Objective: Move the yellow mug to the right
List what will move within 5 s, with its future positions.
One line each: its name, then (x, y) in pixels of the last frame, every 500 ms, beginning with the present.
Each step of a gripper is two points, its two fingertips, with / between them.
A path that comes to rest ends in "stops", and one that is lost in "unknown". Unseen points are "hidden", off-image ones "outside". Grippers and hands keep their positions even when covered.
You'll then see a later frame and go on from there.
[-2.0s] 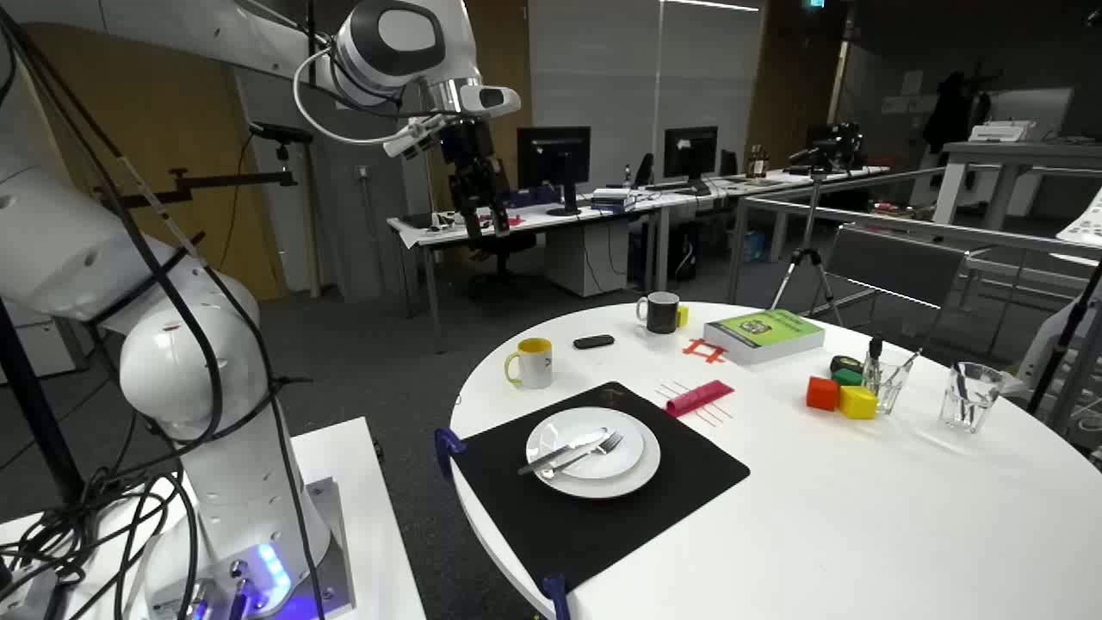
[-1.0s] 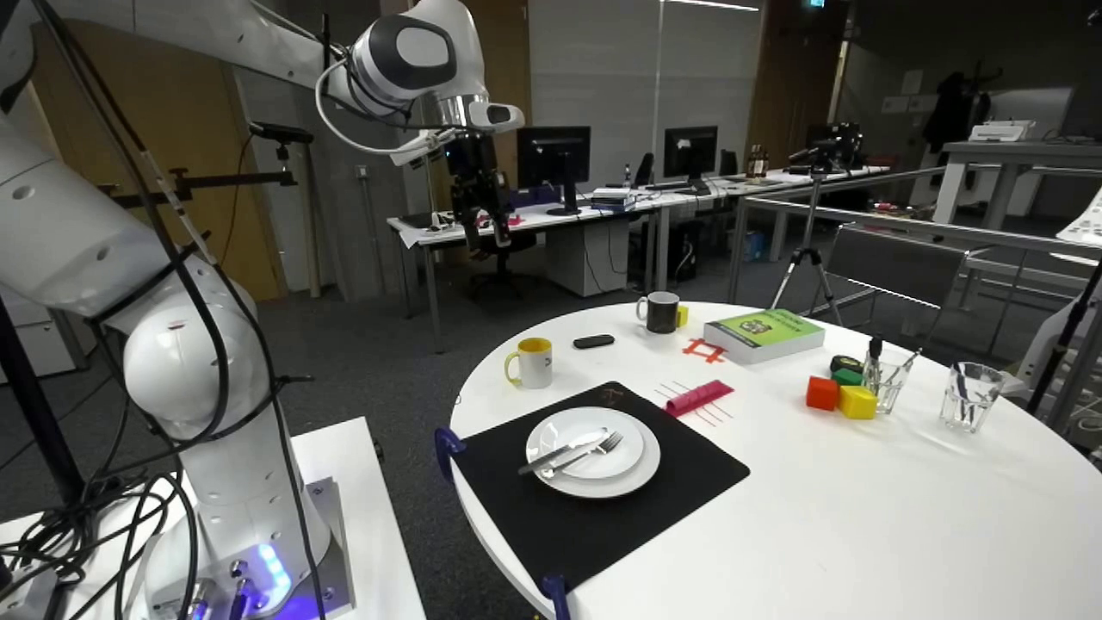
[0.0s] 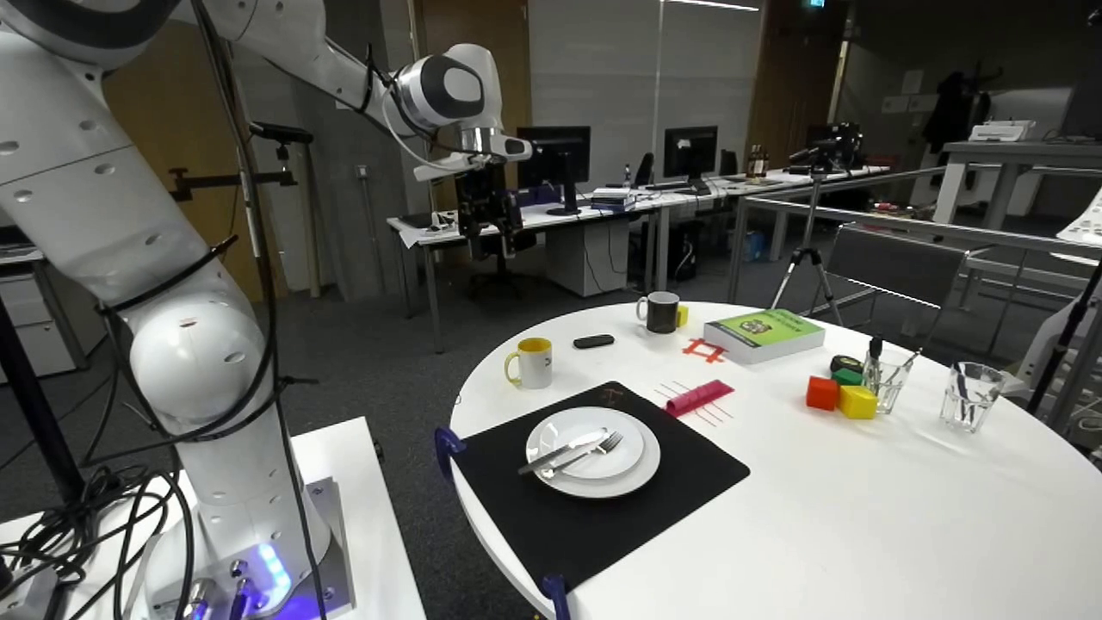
gripper: (512, 257)/(480, 258) (508, 267)/(478, 267) (499, 285)/(470, 283) (495, 289)/(469, 285) (470, 309)/(458, 298) (484, 328)/(475, 315) (495, 347)/(482, 337) (499, 349)/(487, 341) (500, 358)/(488, 351) (510, 359)/(498, 351) (516, 357)/(505, 348)

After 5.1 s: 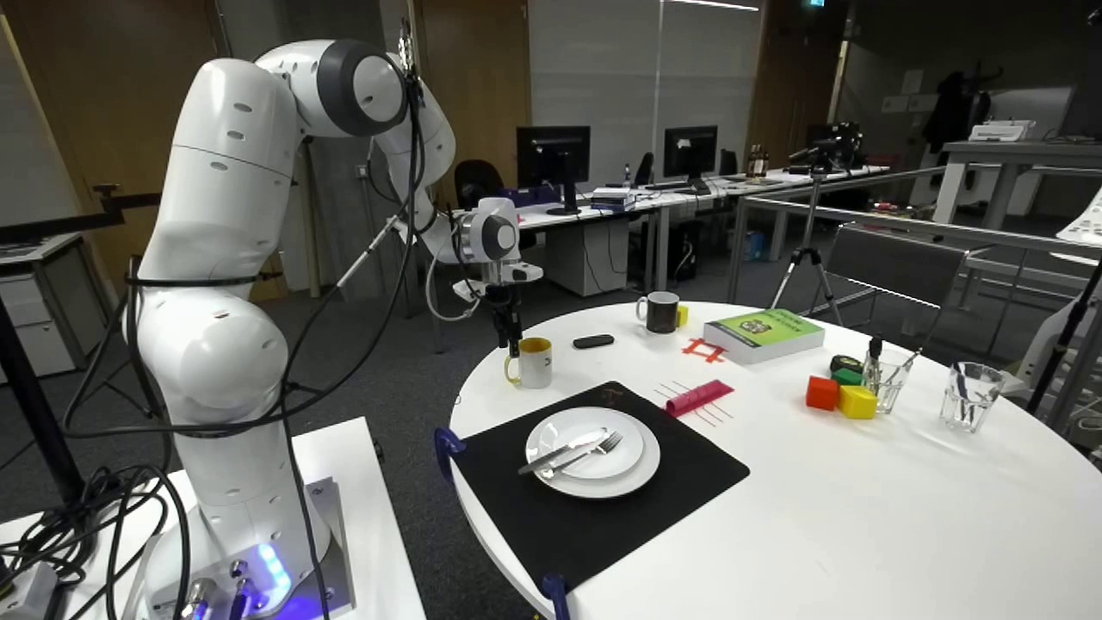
yellow and white mug: (532, 363) (532, 363) (532, 363) (532, 363) (531, 362) (534, 360) (538, 357) (545, 344) (545, 335) stops
gripper: (517, 356)/(505, 346) (516, 358)/(505, 347) (514, 360)/(504, 349) (511, 363)/(507, 358) (509, 363)/(507, 360) (510, 362)/(508, 360) (517, 357)/(515, 355) (524, 346)/(521, 344) (524, 335)/(522, 333) stops

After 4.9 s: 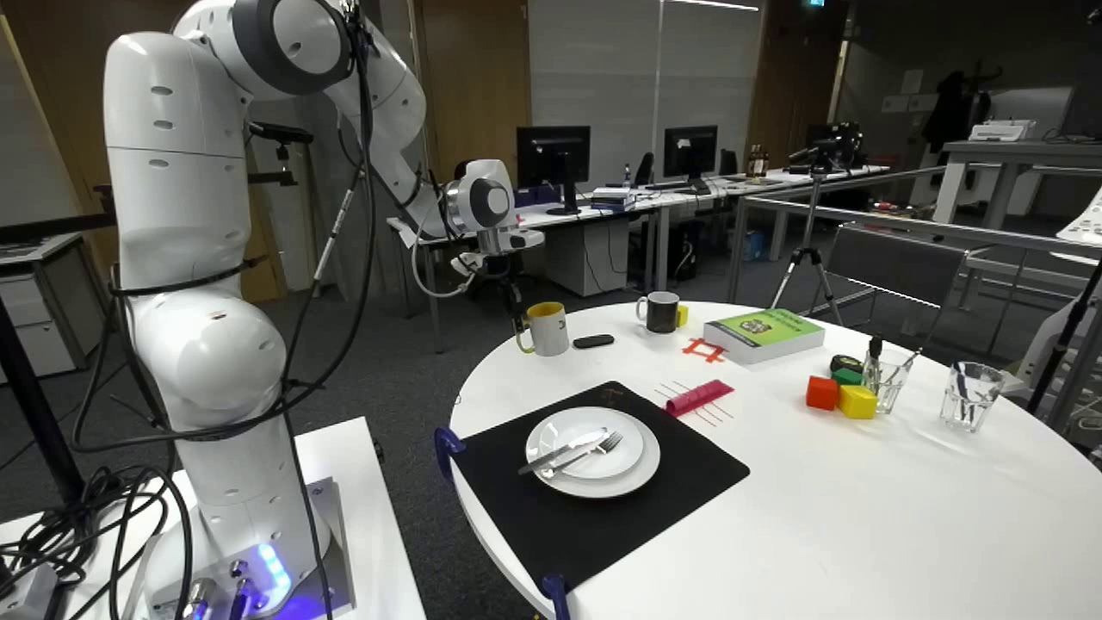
yellow and white mug: (544, 329) (544, 329) (546, 332) (549, 335) (552, 338) (560, 346) (567, 353) (573, 362) (572, 385) (582, 411) (593, 428)
gripper: (522, 332)/(519, 330) (522, 332)/(520, 330) (522, 332)/(520, 330) (522, 336)/(520, 335) (528, 339)/(526, 337) (536, 345)/(534, 343) (541, 352)/(539, 349) (541, 366)/(540, 363) (538, 389)/(536, 386) (545, 416)/(543, 411) (556, 435)/(554, 430)

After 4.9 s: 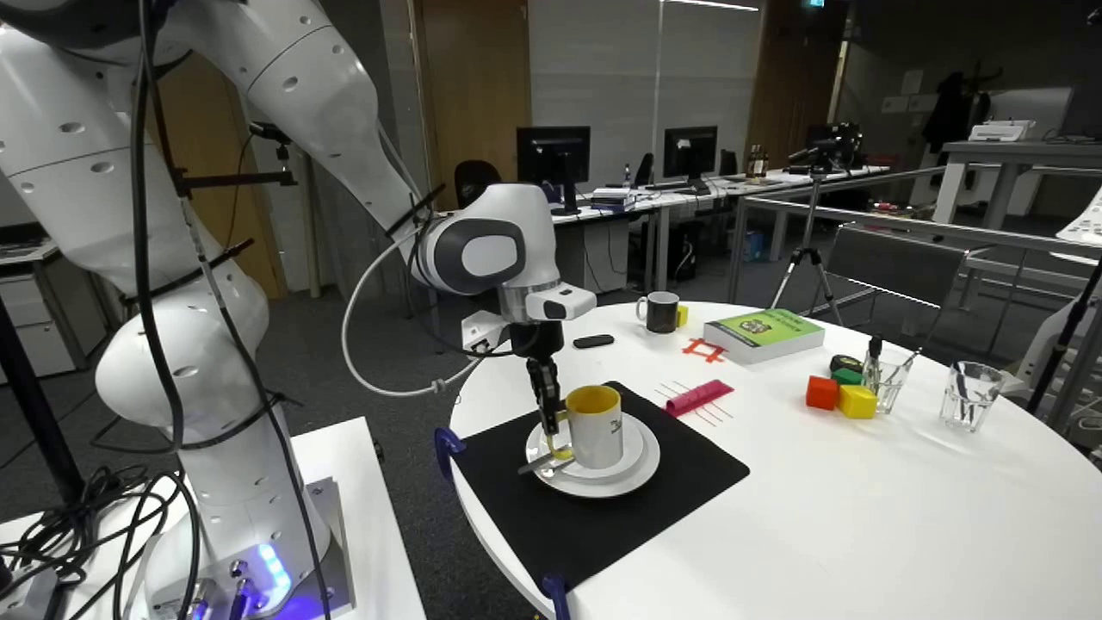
yellow and white mug: (592, 427) (594, 429) (596, 431) (600, 435) (627, 446) (656, 456) (670, 459) (684, 462) (697, 465) (705, 472) (712, 480)
gripper: (554, 432)/(552, 427) (565, 433)/(562, 429) (566, 433)/(562, 428) (563, 442)/(560, 437) (585, 453)/(583, 447) (616, 464)/(612, 458) (644, 473)/(639, 466) (654, 473)/(649, 467) (670, 479)/(663, 473) (681, 490)/(673, 485) (685, 497)/(677, 491)

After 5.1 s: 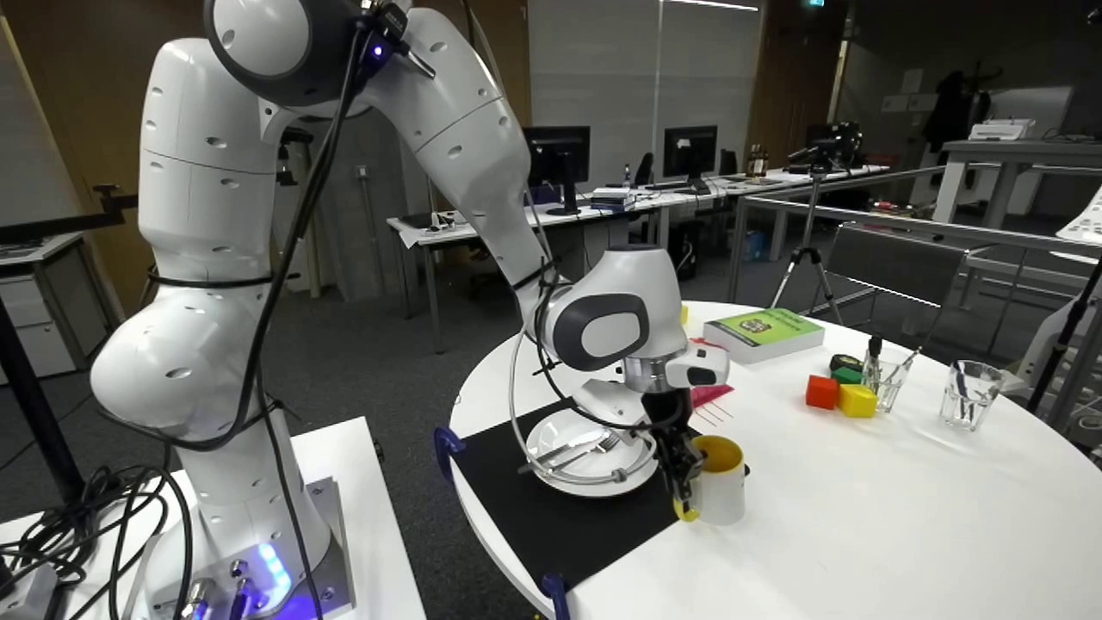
yellow and white mug: (713, 480) (709, 492) (704, 503) (709, 510) (713, 517) stops
gripper: (685, 498)/(678, 492) (680, 507)/(672, 501) (675, 519)/(668, 512) (678, 526)/(670, 519) (681, 529)/(671, 519) (700, 538)/(669, 507) (702, 537)/(667, 498) (695, 518)/(665, 478) (673, 495)/(646, 458) (638, 471)/(616, 435) (623, 459)/(595, 427)

